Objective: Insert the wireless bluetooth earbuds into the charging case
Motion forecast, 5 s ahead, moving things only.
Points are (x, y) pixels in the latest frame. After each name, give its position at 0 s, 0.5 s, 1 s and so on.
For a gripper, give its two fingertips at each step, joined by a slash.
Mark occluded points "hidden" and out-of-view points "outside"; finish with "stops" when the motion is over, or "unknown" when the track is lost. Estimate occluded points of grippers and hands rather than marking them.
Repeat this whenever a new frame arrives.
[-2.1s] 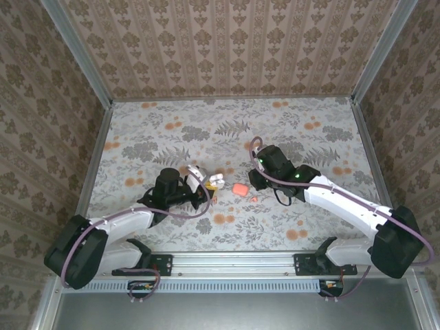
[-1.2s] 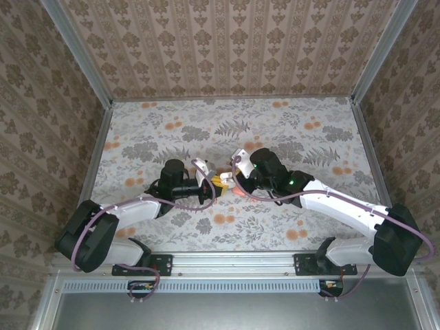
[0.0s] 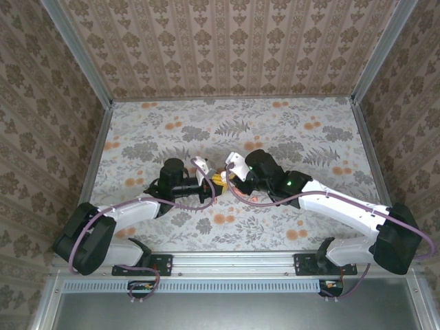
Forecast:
white charging case: (226, 177) (226, 177) (225, 177) (225, 176) (225, 174) (226, 174) (227, 175) (229, 181) (233, 189) stops
white earbud: hidden hidden hidden hidden (223, 173) (224, 173) (224, 175) (226, 182) (230, 192) stops
robot's left gripper: (226, 181)/(228, 185) (226, 181)/(227, 184) (226, 181)/(227, 184) (225, 180)/(227, 183) (225, 179)/(227, 182) (225, 179)/(227, 182) (225, 178)/(227, 182) (226, 185)/(227, 188) (230, 193)/(230, 197) stops
robot's right gripper: (232, 176)/(234, 172) (234, 176)/(236, 172) (230, 179)/(233, 174) (228, 181)/(232, 173) (228, 180)/(234, 170) (228, 177)/(236, 167) (229, 174)/(238, 164) (239, 174)/(246, 170) (247, 189)/(259, 173) (242, 206)/(247, 184) (234, 205)/(234, 184)

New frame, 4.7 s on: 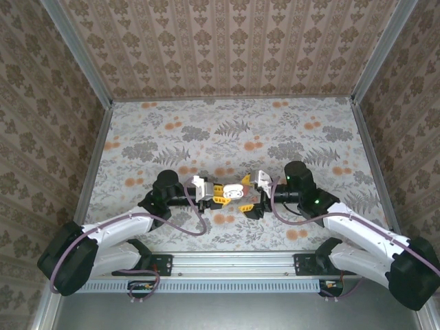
white charging case: (233, 191) (234, 192) (233, 193) (233, 193) (235, 192) (243, 182) (260, 172) (274, 169) (280, 172) stops
robot's left gripper: (230, 194)/(230, 199) (230, 194)/(230, 198) (230, 193)/(230, 197) (230, 193)/(230, 198) (229, 192)/(230, 199) (213, 169)/(224, 188) (185, 164)/(204, 176) (186, 165)/(204, 175) (188, 164)/(206, 175) (189, 165)/(207, 175) (197, 156)/(213, 163)
robot's right gripper: (238, 207)/(241, 184) (235, 204)/(235, 185) (240, 203)/(241, 183) (236, 200)/(237, 189) (236, 197)/(236, 192) (246, 185)/(247, 182) (264, 172)/(266, 170) (279, 167)/(282, 167) (282, 171)/(284, 172) (283, 168)/(290, 169) (281, 155)/(291, 155)

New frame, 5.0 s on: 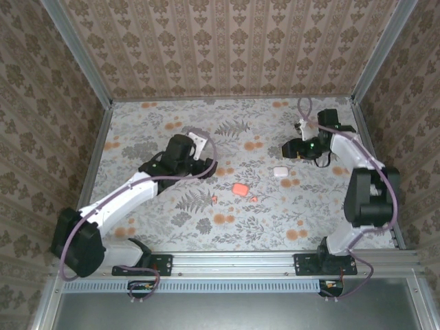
robot's left gripper: (197, 156)/(213, 163) (220, 162)/(236, 171) (231, 177)/(246, 185) (236, 181)/(251, 189) (234, 185)/(248, 193) (234, 186)/(246, 193) (231, 183)/(241, 191) (238, 186)/(243, 198) (243, 186)/(246, 198) stops
robot's right gripper: (281, 154)/(291, 155) (274, 163)/(285, 167) (285, 164)/(297, 168) (286, 166)/(298, 170) (286, 166)/(298, 170) (286, 166)/(299, 170) (284, 170)/(295, 173) (271, 176)/(277, 178) (255, 188)/(260, 190) (247, 192)/(252, 194) (244, 193)/(247, 194)

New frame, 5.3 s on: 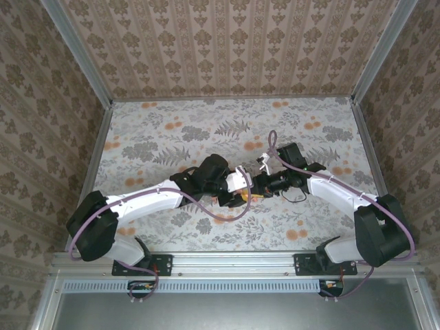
pink charging case: (241, 192) (244, 186) (244, 185) (241, 195) (239, 200) (239, 203) (240, 197) (241, 193) (241, 191) (241, 190) (232, 183)
robot's left gripper: (242, 183)/(246, 198) (232, 175)/(239, 198) (228, 182)/(231, 201) (231, 192)/(230, 207) (233, 200)/(232, 208) (233, 202)/(233, 205) (234, 197)/(234, 201) (236, 193)/(236, 196) (236, 193)/(236, 196) (234, 193)/(234, 196) (228, 188)/(229, 191)
robot's right gripper: (244, 192)/(246, 193) (248, 189)/(251, 188) (250, 188)/(252, 184) (246, 201)/(246, 198) (243, 205)/(243, 202) (244, 206)/(243, 197) (250, 200)/(252, 183) (245, 197)/(246, 181) (245, 192)/(247, 177) (247, 181)/(252, 167) (249, 169)/(257, 157)

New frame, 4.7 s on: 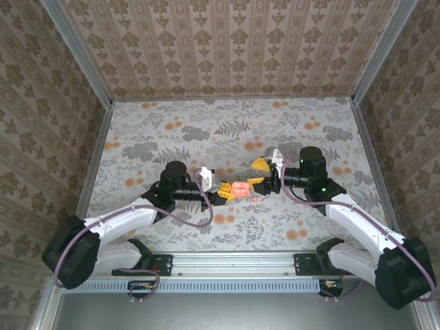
pink charging case: (241, 189) (222, 177) (192, 163) (185, 164) (177, 165) (173, 165) stops
pink earbud: hidden hidden (214, 199) hidden hidden hidden hidden hidden (221, 194) stops
robot's left gripper: (234, 192)/(234, 196) (219, 181)/(220, 184) (185, 169)/(188, 170) (173, 172)/(175, 173) (171, 172)/(174, 173) stops
robot's right gripper: (248, 180)/(252, 165) (250, 165)/(260, 156) (229, 180)/(239, 178) (216, 192)/(226, 191) (213, 200)/(221, 199) (214, 201)/(222, 200) (215, 200)/(222, 200) (218, 200)/(223, 199) (223, 198)/(227, 198) (228, 191)/(234, 191) (217, 186)/(225, 183)

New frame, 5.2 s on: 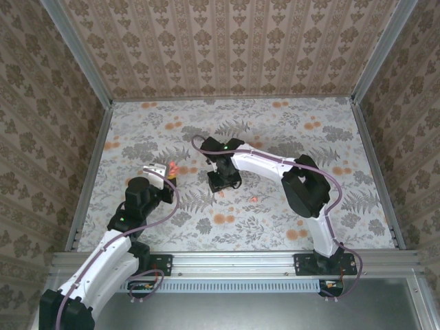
pink charging case: (173, 168) (173, 168) (172, 167) (172, 167) (180, 168) (200, 171) (216, 178) (219, 175) stops
pink earbud: (221, 194) (221, 194) (222, 194) (222, 194) hidden hidden (223, 167) (219, 170) (216, 170) stops
robot's left gripper: (170, 175)/(173, 176) (170, 174)/(172, 175) (170, 174)/(172, 175) (170, 174)/(172, 175) (175, 173)/(178, 174) (198, 179)/(200, 181) (214, 182)/(215, 185) (217, 180)/(219, 182) (217, 179)/(219, 182) stops
robot's right gripper: (217, 190)/(225, 187) (216, 193)/(224, 190) (217, 194)/(224, 191) (218, 194)/(223, 192) (222, 188)/(227, 187) (226, 170)/(229, 169) (224, 168)/(226, 164) (219, 171)/(221, 168) (215, 173)/(217, 170) stops

